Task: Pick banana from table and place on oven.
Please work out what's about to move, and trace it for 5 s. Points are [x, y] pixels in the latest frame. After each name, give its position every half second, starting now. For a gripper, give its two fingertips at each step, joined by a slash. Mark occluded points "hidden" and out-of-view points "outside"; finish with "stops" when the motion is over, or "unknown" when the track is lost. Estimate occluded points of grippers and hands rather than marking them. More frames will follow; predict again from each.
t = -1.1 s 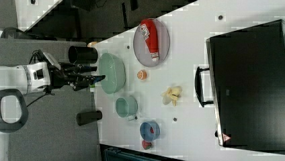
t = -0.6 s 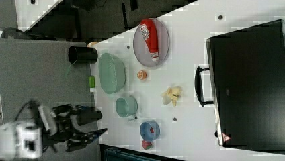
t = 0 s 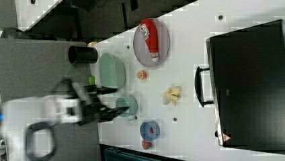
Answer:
peeled toy banana: [172, 95] [172, 95] [172, 95] [172, 95] [171, 95] [164, 95] [127, 94] [115, 89] [165, 92] [216, 95] [237, 97]
black robot gripper: [118, 90]/[130, 108] [135, 91]/[146, 107] [151, 92]/[162, 106] [162, 93]/[171, 103] [165, 93]/[171, 99] [161, 94]/[165, 96] [123, 92]/[128, 96] [111, 89]/[117, 93] [161, 93]/[167, 97] [212, 97]/[218, 102] [220, 87]/[235, 100]

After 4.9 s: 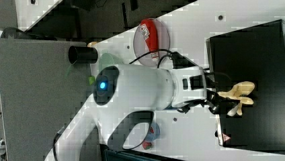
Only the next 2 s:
black robot gripper: [226, 89]/[240, 102] [195, 84]/[211, 97] [152, 84]/[164, 99] [108, 85]/[118, 102] [85, 86]/[94, 103]

